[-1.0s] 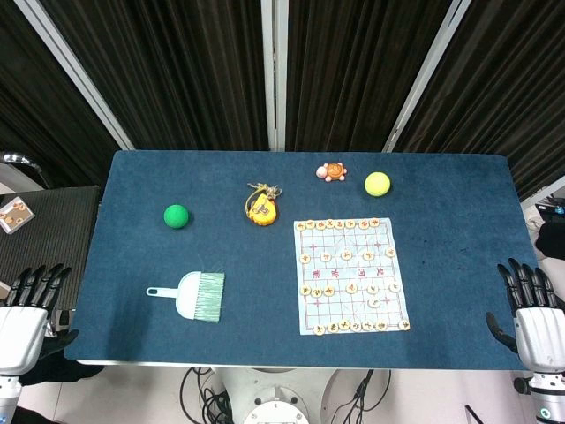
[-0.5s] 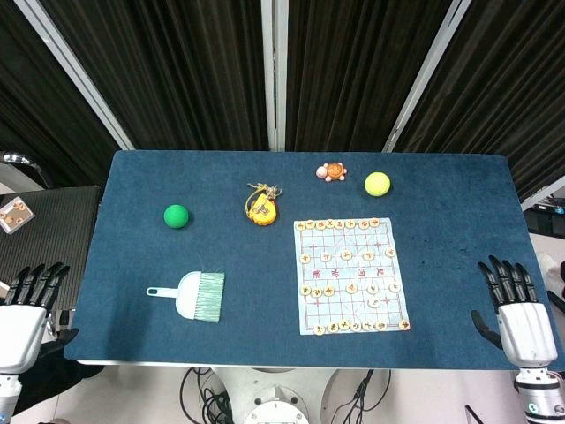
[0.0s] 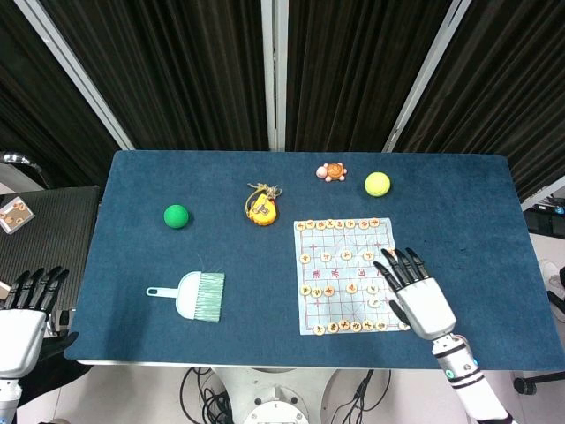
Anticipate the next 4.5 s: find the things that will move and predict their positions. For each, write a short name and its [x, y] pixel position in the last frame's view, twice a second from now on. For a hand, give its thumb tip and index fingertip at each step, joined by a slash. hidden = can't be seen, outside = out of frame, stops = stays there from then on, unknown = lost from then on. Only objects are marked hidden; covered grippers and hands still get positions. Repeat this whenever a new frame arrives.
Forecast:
round wooden Chinese chess piece: [317, 292] [317, 292] [317, 292] [317, 292] [317, 291] [335, 286] [350, 285] stops
left robot hand: [77, 334]/[67, 270] [72, 339]/[62, 276] [66, 342]/[54, 277] [59, 344]/[46, 279] [57, 344]/[43, 279] [59, 344]/[46, 279] [63, 343]/[50, 279] [63, 342]/[51, 278] [63, 339]/[52, 275] [65, 335]/[54, 272]
right robot hand: [391, 301]/[374, 262] [337, 301]/[320, 270] [324, 300]/[312, 275] [318, 298]/[309, 277] [318, 297]/[310, 276] [337, 292]/[330, 270] [352, 291]/[346, 268] [357, 292]/[348, 264] [402, 295]/[399, 253] [467, 301]/[476, 252]

